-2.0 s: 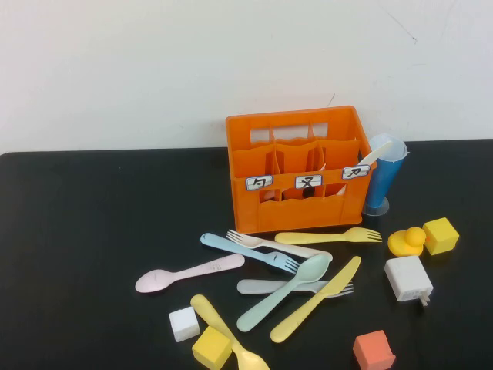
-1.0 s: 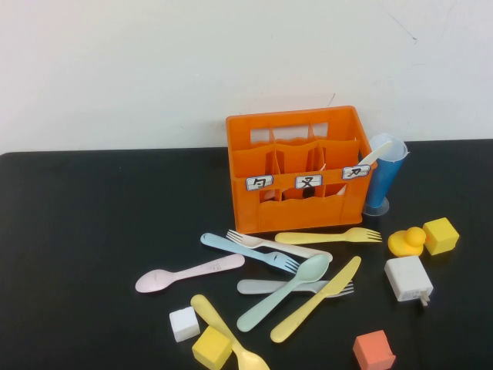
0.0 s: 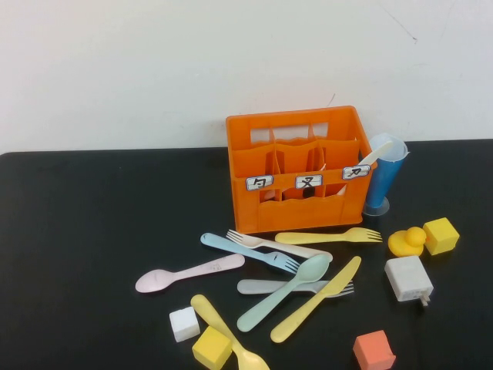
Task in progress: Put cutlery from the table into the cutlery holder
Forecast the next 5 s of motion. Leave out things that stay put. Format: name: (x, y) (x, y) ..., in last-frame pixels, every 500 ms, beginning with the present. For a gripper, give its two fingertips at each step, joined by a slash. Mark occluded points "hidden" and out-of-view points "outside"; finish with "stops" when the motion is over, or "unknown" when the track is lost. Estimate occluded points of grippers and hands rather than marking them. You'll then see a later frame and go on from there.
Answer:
yellow plastic knife: (317, 300) (317, 300) (317, 300) (317, 300) (317, 300) (317, 300) (320, 293) (312, 214) (350, 116) (343, 91) (345, 96)
grey plastic fork: (295, 288) (295, 288) (295, 288) (295, 288) (295, 288) (295, 288) (301, 286) (303, 288) stops
robot's right gripper: outside outside (430, 276)/(430, 276) (351, 286)/(350, 285) (329, 319)/(310, 299) (315, 320)/(300, 301) (312, 321)/(306, 312) (238, 259)/(242, 248) (361, 105)/(376, 105) (328, 74)/(341, 72) (341, 81)/(354, 78)

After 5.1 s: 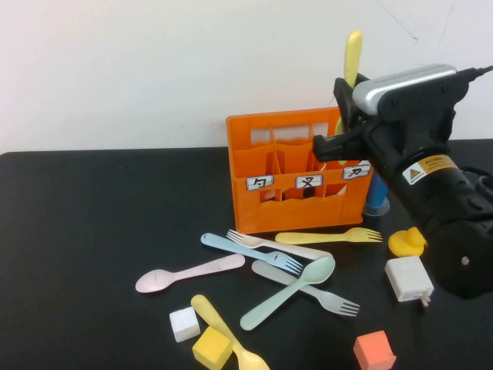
yellow plastic knife: (347, 97) (355, 92) (357, 92) (353, 96) (349, 114) (337, 180) hidden hidden (337, 180) stops
robot's right gripper: (343, 86)/(355, 83) (365, 68)/(377, 65) (351, 83)/(363, 82) (350, 85)/(361, 84) (342, 90)/(364, 87) (303, 100)/(328, 85) (248, 187)/(252, 168) (256, 168)/(262, 152) (329, 122)/(335, 106) (346, 207)/(347, 199) (360, 276)/(358, 268)

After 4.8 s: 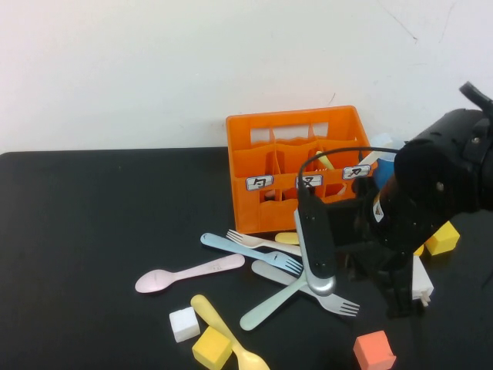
mint green plastic spoon: (289, 291) (289, 291) (289, 292) (291, 294) (291, 293) (250, 259) (264, 119) (257, 128) (249, 136) (248, 151) (248, 165)
robot's right gripper: (355, 273)/(353, 265) (348, 275)/(345, 269) (307, 282)/(299, 270) (290, 309)/(276, 293) (291, 309)/(279, 294) (243, 270)/(241, 259) (255, 113)/(267, 109) (246, 102)/(258, 99) (235, 110)/(254, 105) (286, 80)/(294, 78) (414, 126)/(415, 126)

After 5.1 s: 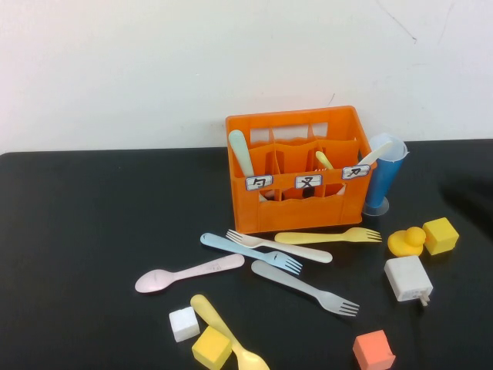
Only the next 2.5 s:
robot's right gripper: (444, 179)/(444, 179) outside outside outside outside outside

